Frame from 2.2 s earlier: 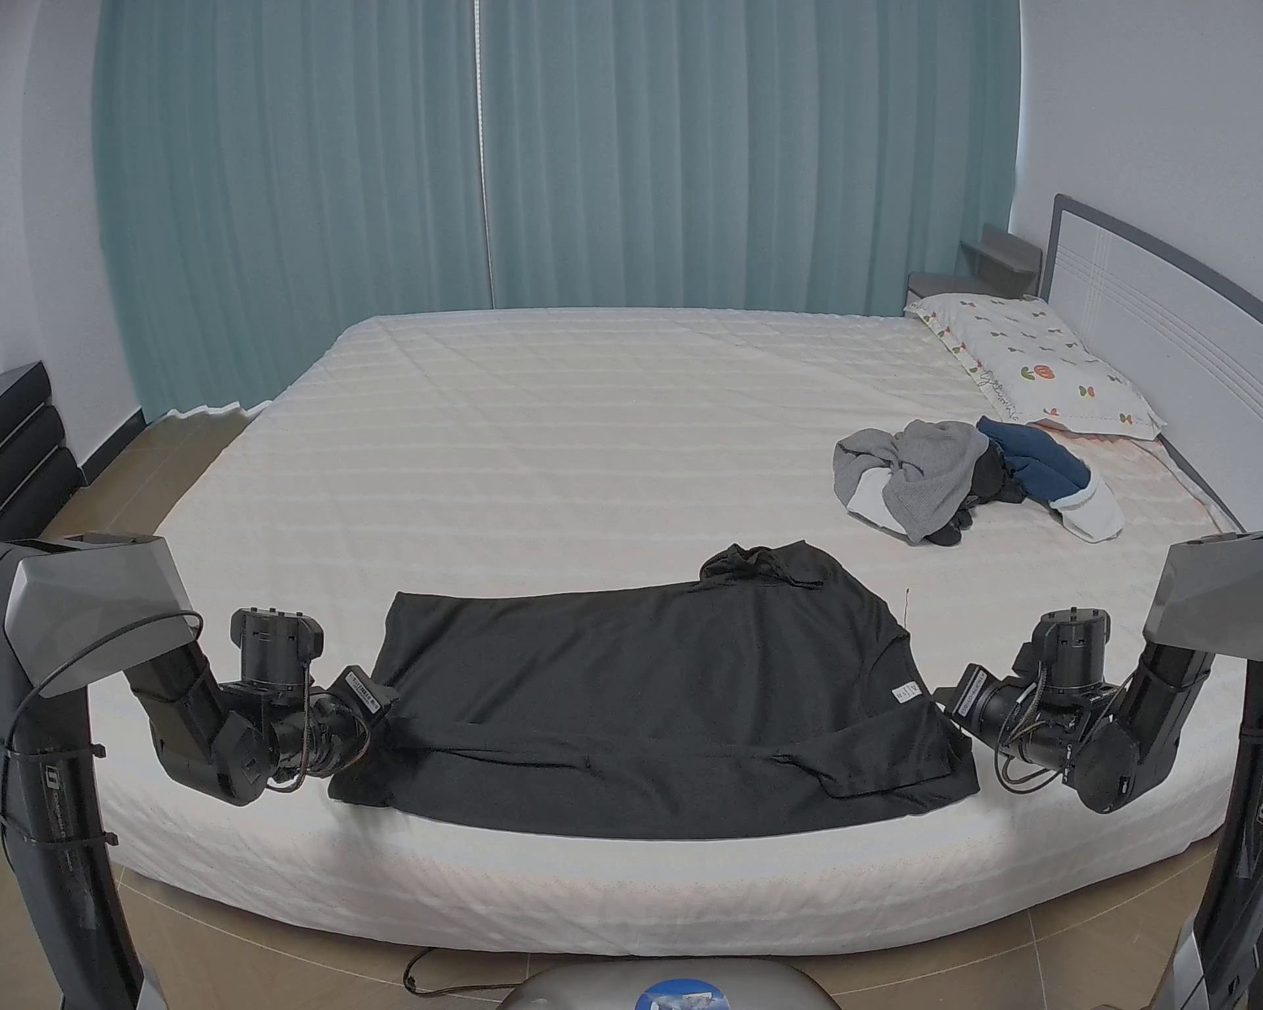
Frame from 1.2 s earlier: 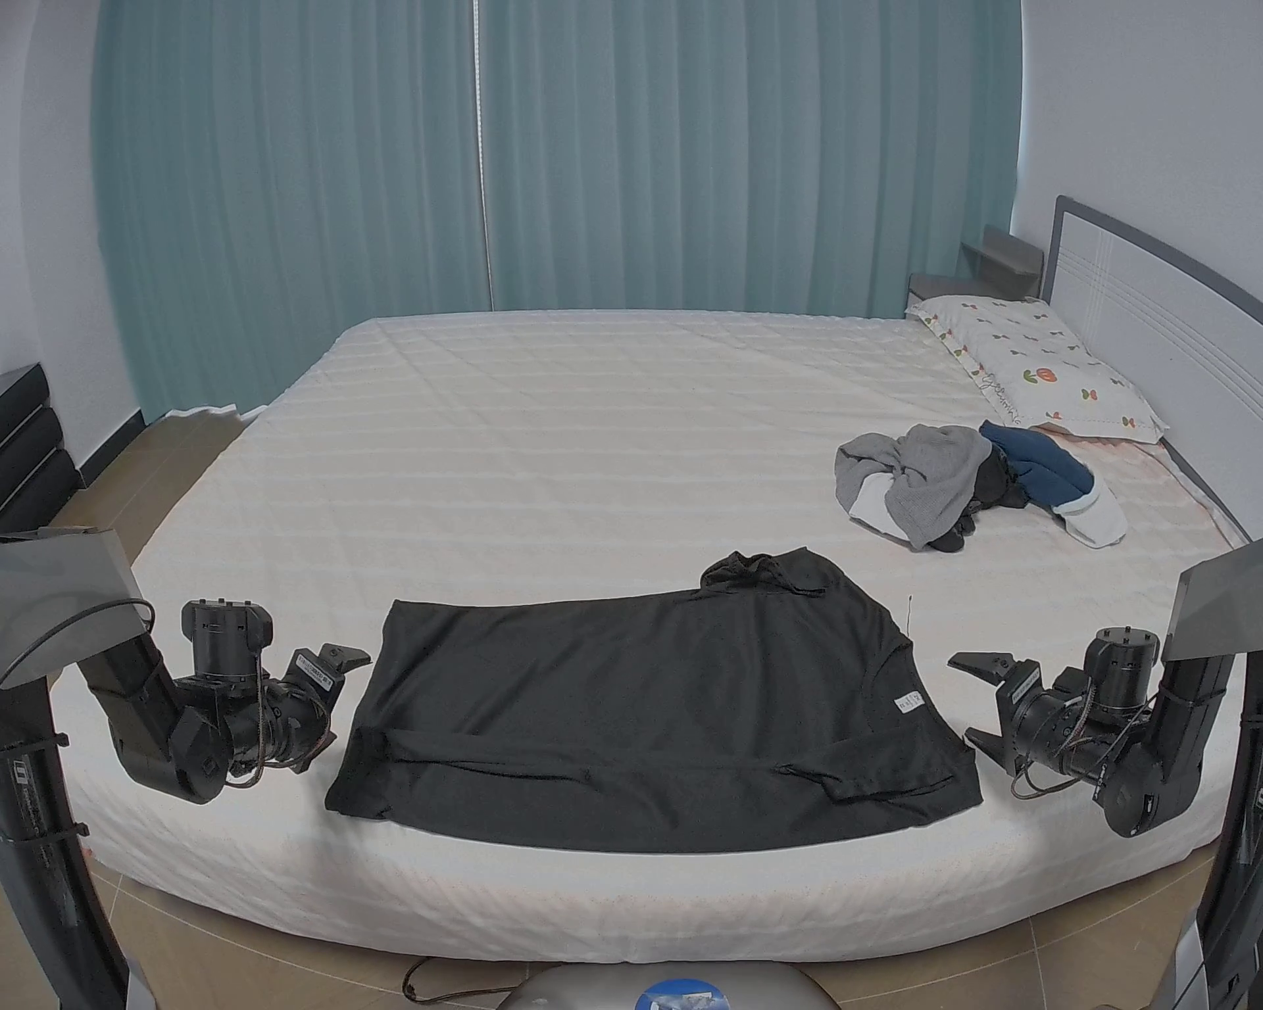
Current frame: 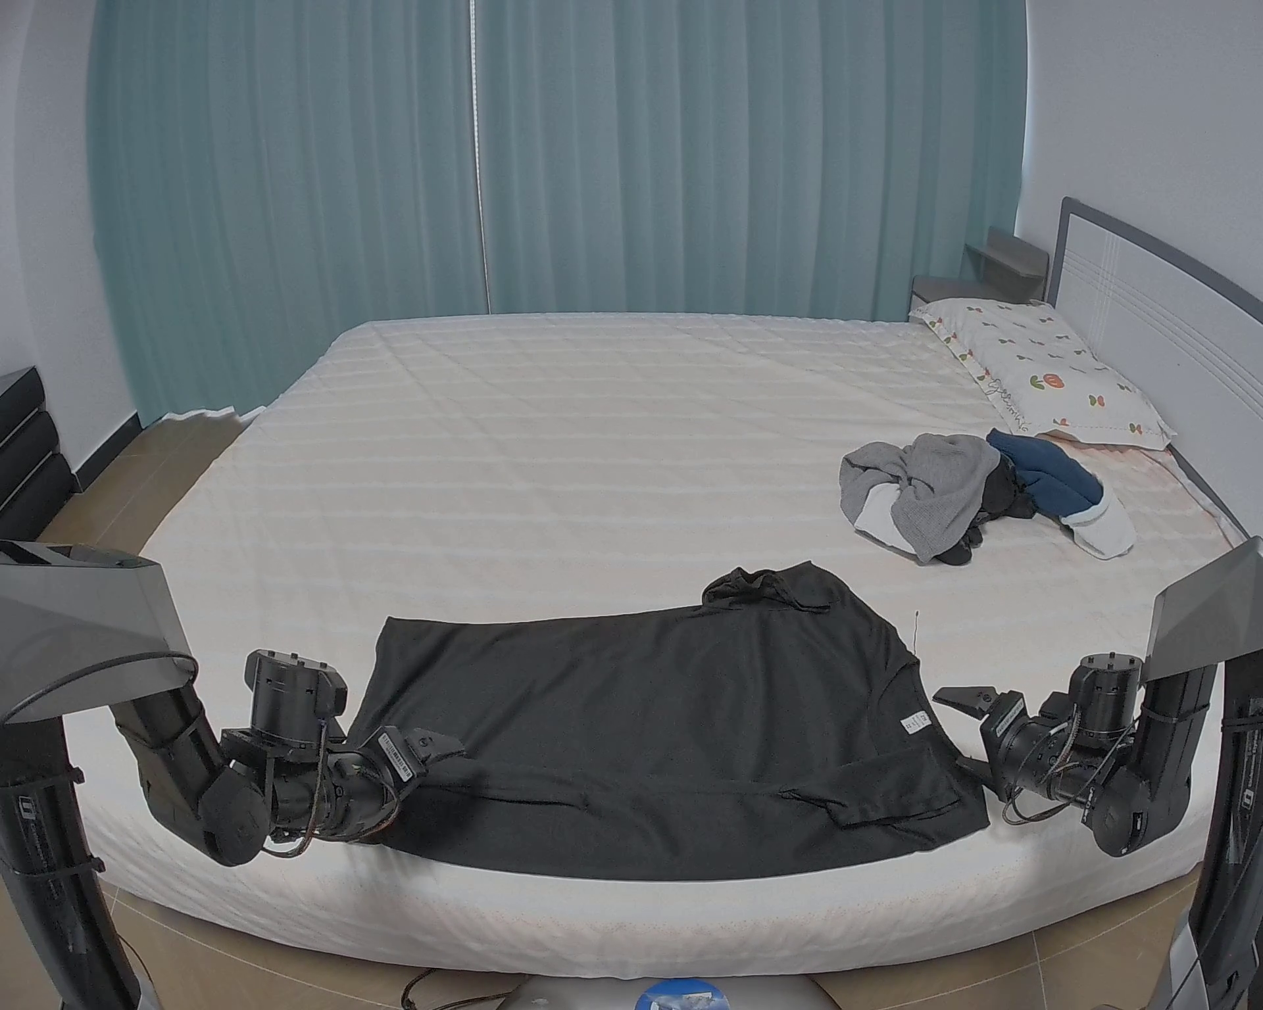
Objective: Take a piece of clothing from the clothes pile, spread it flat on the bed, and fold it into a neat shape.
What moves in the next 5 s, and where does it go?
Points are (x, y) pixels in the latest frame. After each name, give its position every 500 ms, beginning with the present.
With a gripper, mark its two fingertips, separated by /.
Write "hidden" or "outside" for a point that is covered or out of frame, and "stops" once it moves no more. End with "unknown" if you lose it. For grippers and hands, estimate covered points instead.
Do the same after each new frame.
robot's left gripper: (397, 804)/(457, 749) (378, 760)/(434, 701) (339, 694)/(367, 618) (336, 716)/(379, 651) (396, 740)/(447, 673) (441, 800)/(517, 754) (455, 765)/(526, 717) (417, 720)/(471, 657) (367, 708)/(420, 652) (361, 720)/(416, 673) (387, 727)/(391, 725)

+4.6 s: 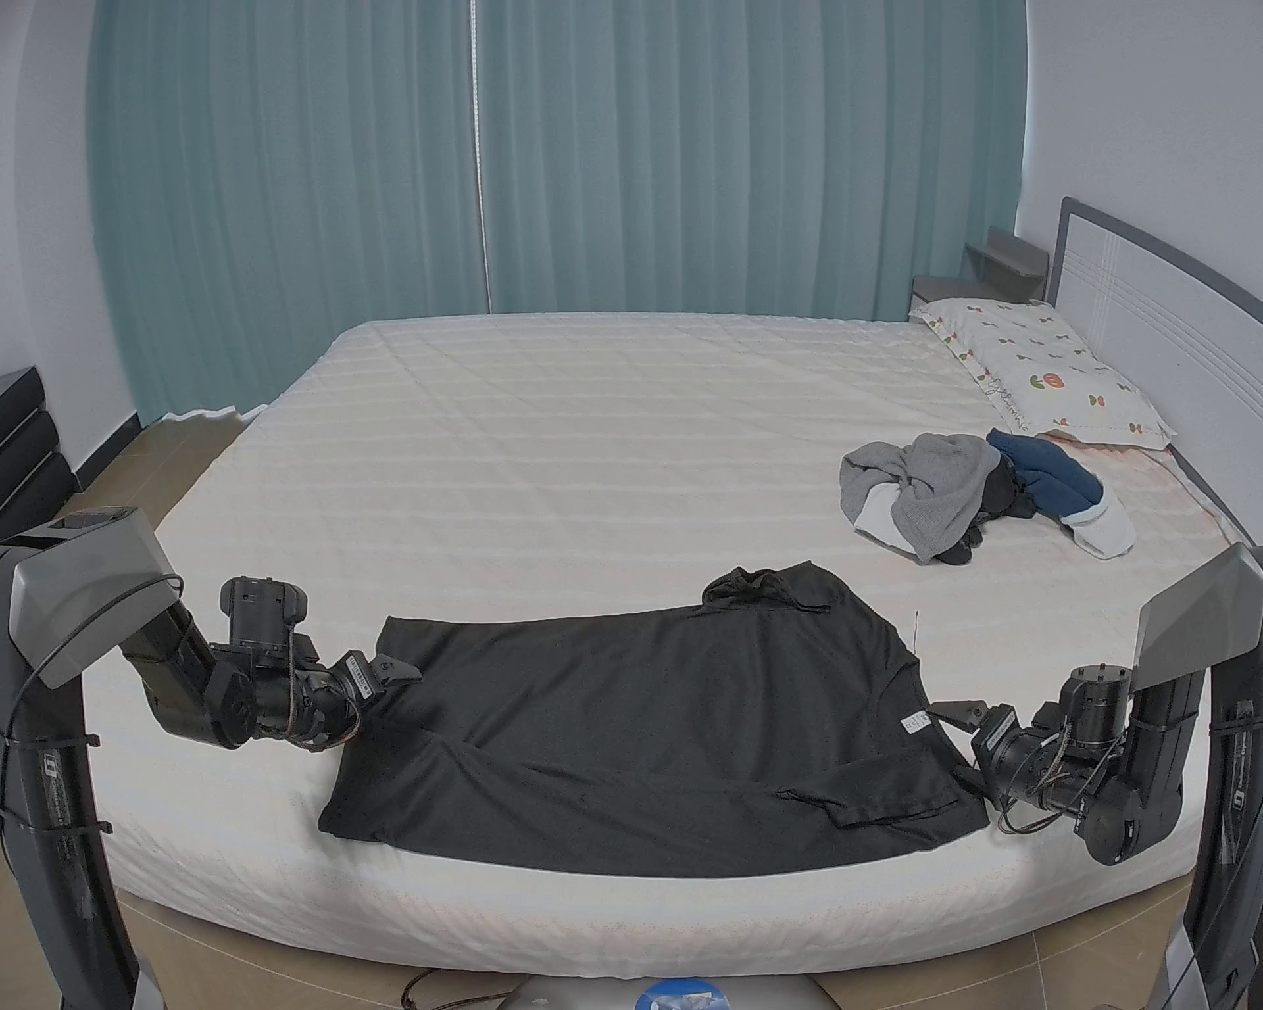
robot's left gripper: (362, 725)/(417, 678) (386, 731)/(390, 728) (366, 726)/(369, 724) (352, 730)/(356, 727) (353, 733)/(356, 731) (353, 734)/(356, 732) (351, 735)/(355, 733) (332, 732)/(335, 730) (318, 736)/(321, 733) (316, 739)/(320, 736) (312, 748)/(315, 745)
robot's right gripper: (933, 702)/(959, 761) (934, 702)/(959, 761) (933, 690)/(966, 744) (905, 706)/(951, 745) (881, 717)/(929, 749) (907, 738)/(915, 744) (922, 733)/(924, 735) (960, 719)/(962, 721) (1004, 701)/(1006, 703) (1017, 689)/(1019, 692) (1003, 738)/(1005, 740)

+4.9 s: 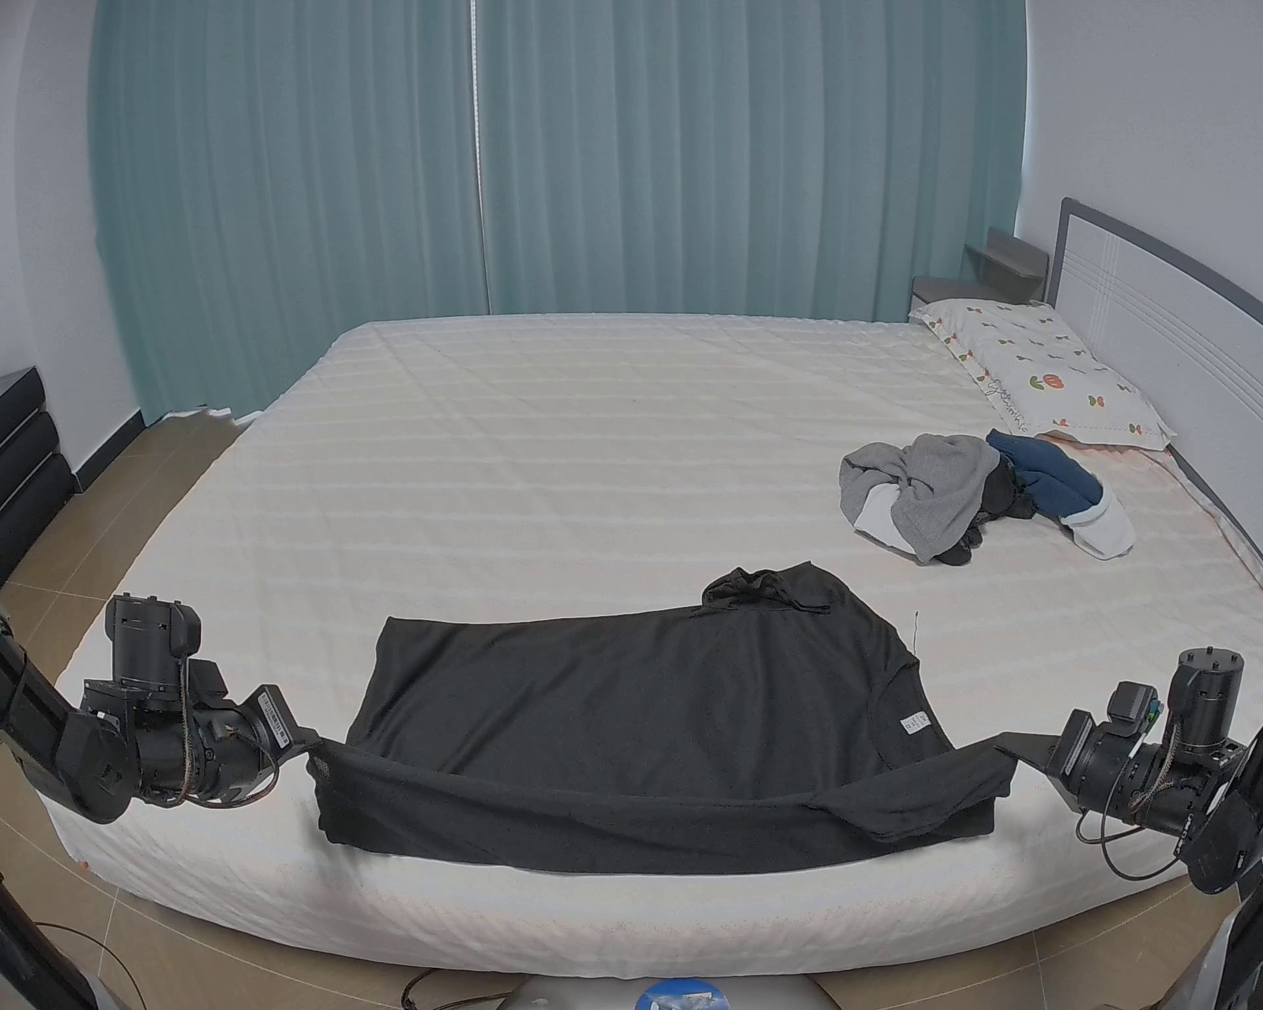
black t-shirt: (671, 740) (672, 741) (673, 742) (673, 742) (673, 742) (673, 742) (673, 742) (673, 764) stops
robot's left gripper: (313, 743)/(316, 740) (311, 758)/(315, 756) (327, 741)/(331, 739) (347, 738)/(350, 735) (357, 742)/(360, 740) (339, 765)/(390, 726) (332, 765)/(387, 710) (332, 737)/(383, 676) (343, 659)/(392, 599) (369, 664)/(418, 607) (378, 655)/(409, 619)
robot's right gripper: (1004, 730)/(1006, 732) (1005, 746)/(1007, 748) (986, 730)/(988, 732) (962, 721)/(964, 723) (945, 721)/(947, 723) (930, 718)/(948, 737) (936, 674)/(957, 734) (930, 686)/(952, 746) (925, 689)/(948, 748) stops

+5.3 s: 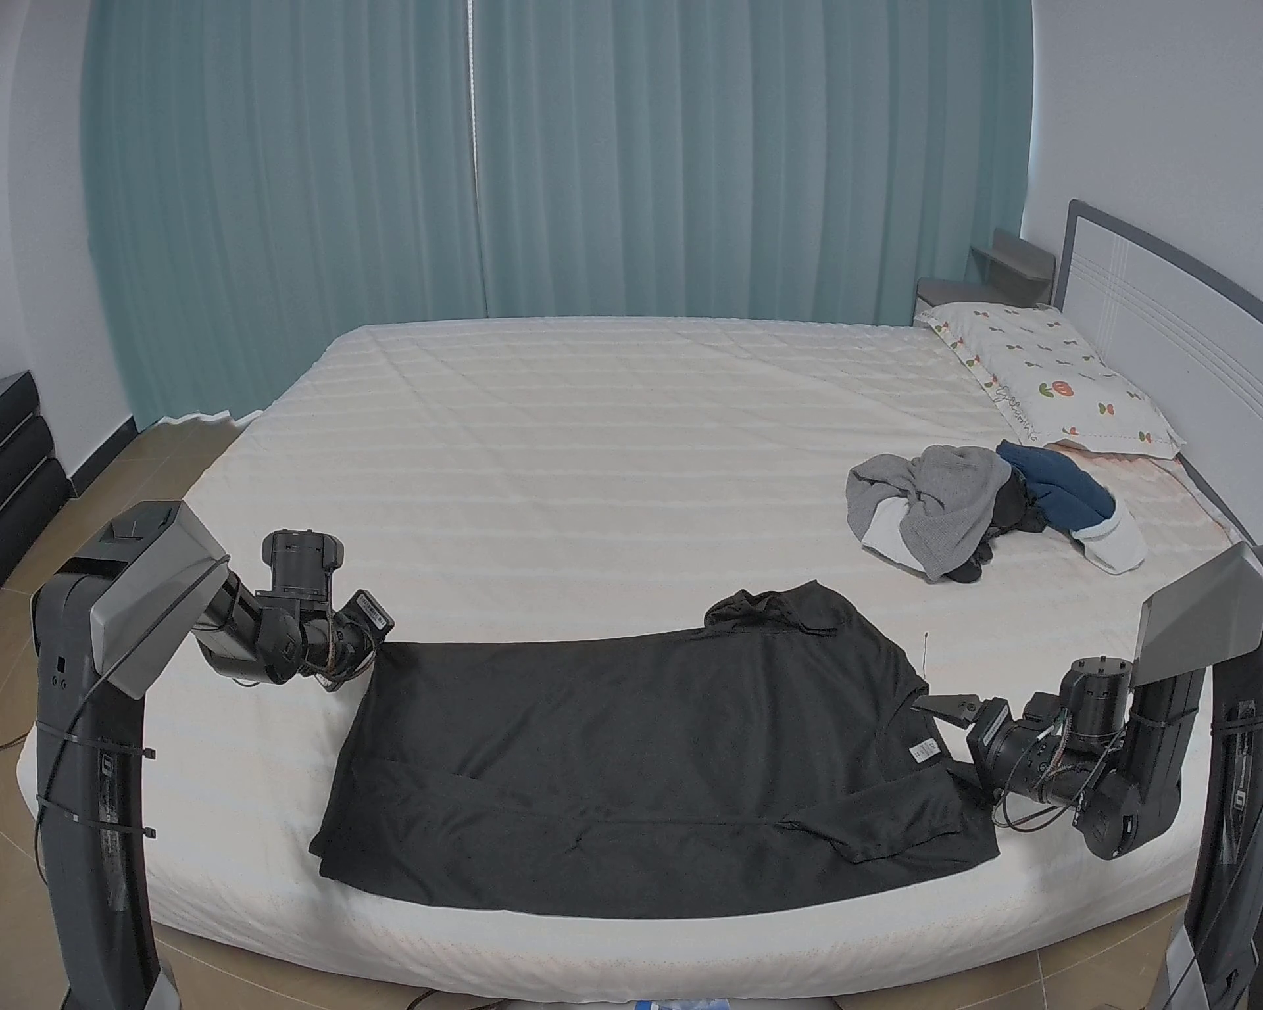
robot's left gripper: (377, 642)/(380, 639) (369, 643)/(372, 640) (374, 639)/(377, 636) (376, 642)/(378, 639) (376, 643)/(378, 640) (376, 638)/(378, 635) (365, 621)/(367, 617) stops
robot's right gripper: (920, 696)/(944, 754) (924, 676)/(949, 734) (887, 619)/(928, 664) (834, 578)/(892, 603) (832, 597)/(870, 614) (869, 609)/(872, 611) (889, 580)/(892, 582) (895, 591)/(897, 593) (905, 603)/(908, 606) (908, 586)/(910, 588) (917, 591)/(919, 593)

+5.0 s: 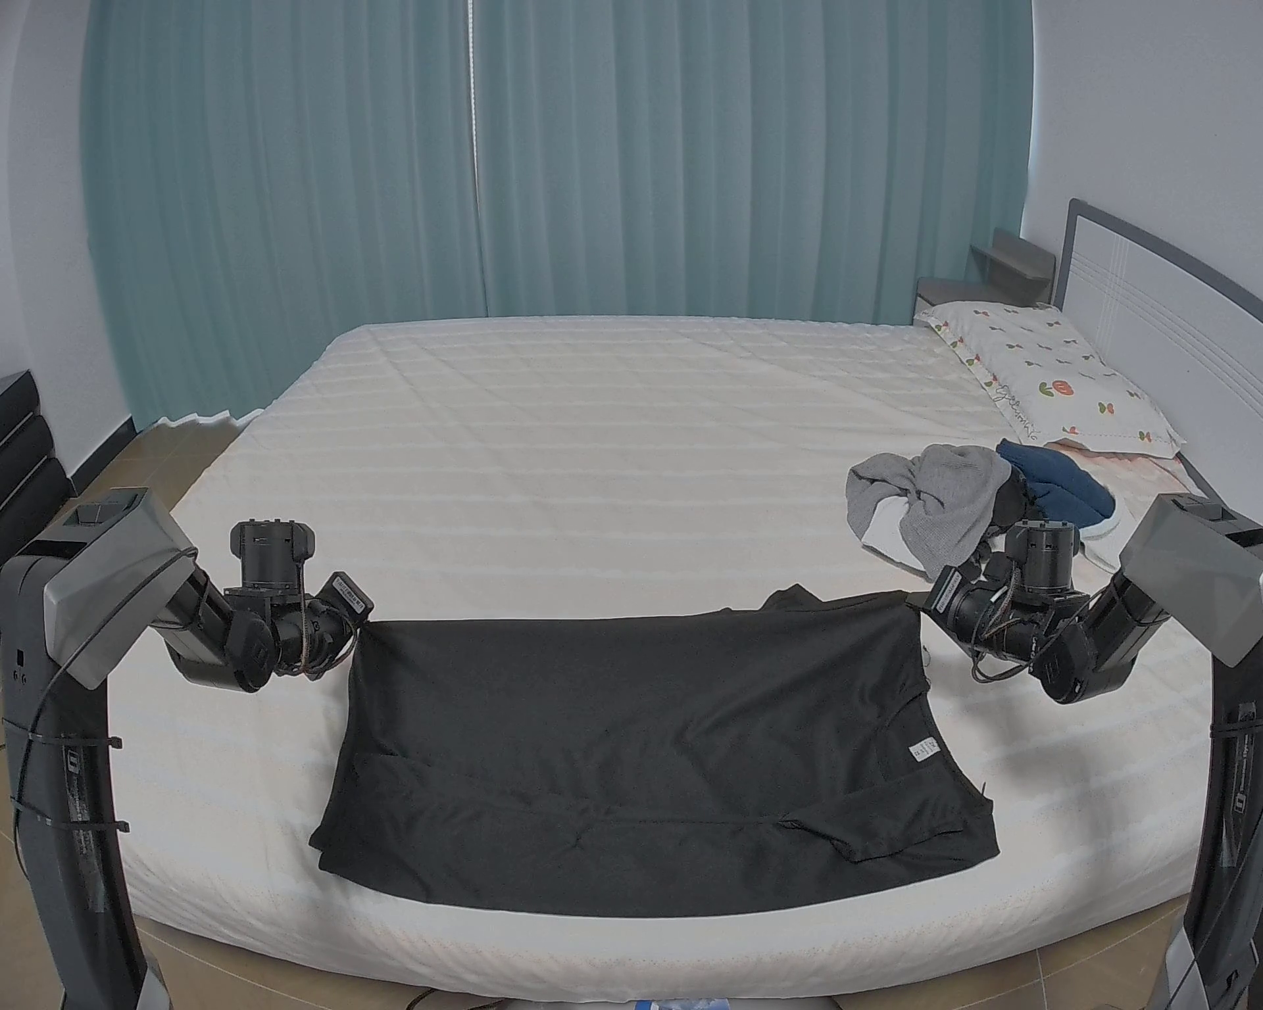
black t-shirt: (659, 755) (659, 762) (659, 776) (662, 793) (665, 803) stops
robot's left gripper: (360, 622)/(362, 618) (356, 626)/(359, 623) (349, 649)/(352, 646) (339, 685)/(343, 683) (336, 748)/(340, 747) (316, 764)/(356, 763) (288, 735)/(366, 726) (318, 713)/(383, 674) (356, 719)/(368, 713) (340, 701)/(344, 699) (339, 700)/(343, 697)
robot's right gripper: (917, 591)/(919, 593) (918, 603)/(920, 605) (922, 632)/(925, 634) (937, 693)/(939, 694) (950, 756)/(953, 757) (939, 767)/(967, 771) (927, 699)/(975, 730) (910, 684)/(952, 730) (915, 690)/(957, 736) (912, 680)/(954, 727) (905, 678)/(943, 720)

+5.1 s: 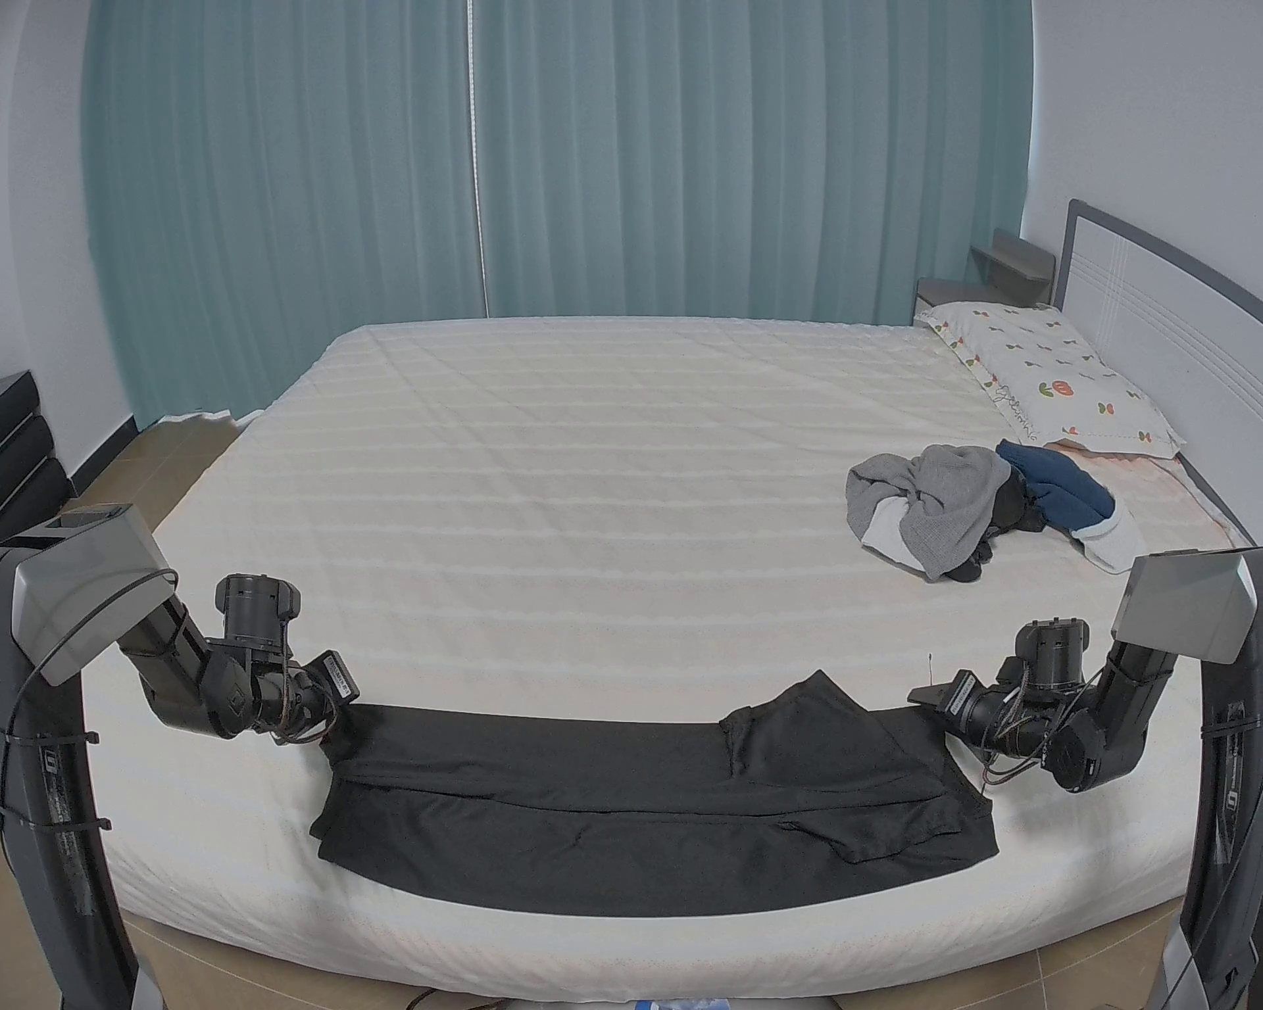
robot's left gripper: (339, 701)/(343, 698) (339, 700)/(343, 697) (316, 716)/(367, 682) (313, 740)/(364, 680) (312, 770)/(354, 701) (312, 786)/(353, 718) stops
robot's right gripper: (913, 688)/(937, 713) (929, 672)/(931, 675) (917, 659)/(950, 696) (894, 657)/(939, 699) (838, 687)/(895, 711) (821, 692)/(880, 712) (861, 726)/(864, 727) (885, 729)/(888, 730) (899, 763)/(902, 763) (885, 752)/(929, 767) (906, 716)/(960, 756)

